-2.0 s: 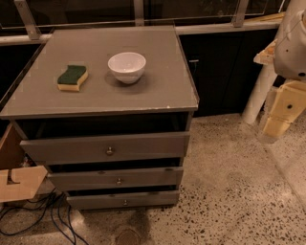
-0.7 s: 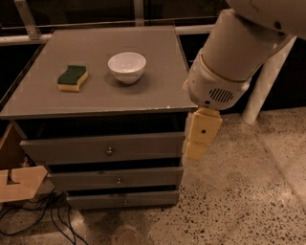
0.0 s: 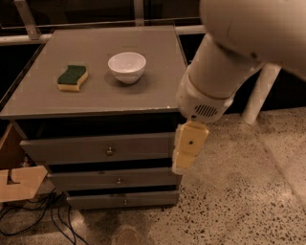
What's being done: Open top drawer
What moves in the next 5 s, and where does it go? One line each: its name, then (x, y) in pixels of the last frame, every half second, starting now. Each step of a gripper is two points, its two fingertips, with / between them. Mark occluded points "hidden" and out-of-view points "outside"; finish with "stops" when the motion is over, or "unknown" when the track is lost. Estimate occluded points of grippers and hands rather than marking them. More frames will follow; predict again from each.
robot gripper with yellow fingers: (179, 171)/(180, 98) (168, 183)/(171, 116) (161, 193)/(165, 128) (156, 199)/(160, 137) (152, 199)/(157, 140) (149, 188)/(156, 133) (150, 178)/(157, 125) (150, 172)/(158, 122) (150, 171)/(158, 123) (150, 175)/(159, 127) (150, 178)/(159, 130)

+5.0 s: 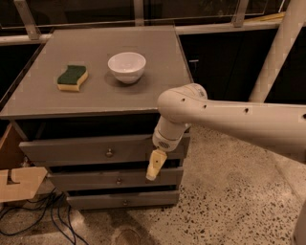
grey top drawer: (107, 139) (107, 139) (107, 139) (107, 140) (107, 141) (105, 145) (104, 149) (104, 151) (104, 155) stops
robot gripper with yellow fingers: (150, 178)/(159, 130) (151, 175)/(159, 132) (153, 166)/(157, 139) (156, 156)/(157, 147) (157, 153)/(158, 148) (158, 155)/(159, 151) (158, 158)/(159, 153) (160, 161)/(161, 155) (162, 165)/(163, 159) stops

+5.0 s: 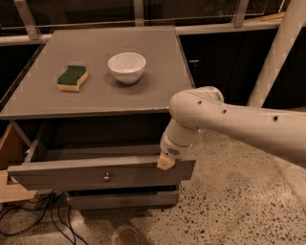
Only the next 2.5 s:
grey top drawer: (104, 155) (103, 158) (102, 160) (102, 161) (101, 164) (101, 164)
robot gripper with yellow fingers: (162, 166)/(163, 160) (164, 172)/(165, 166) (165, 175)/(166, 168) (167, 177)/(168, 170) (169, 179)/(170, 173) (169, 180)/(169, 173)

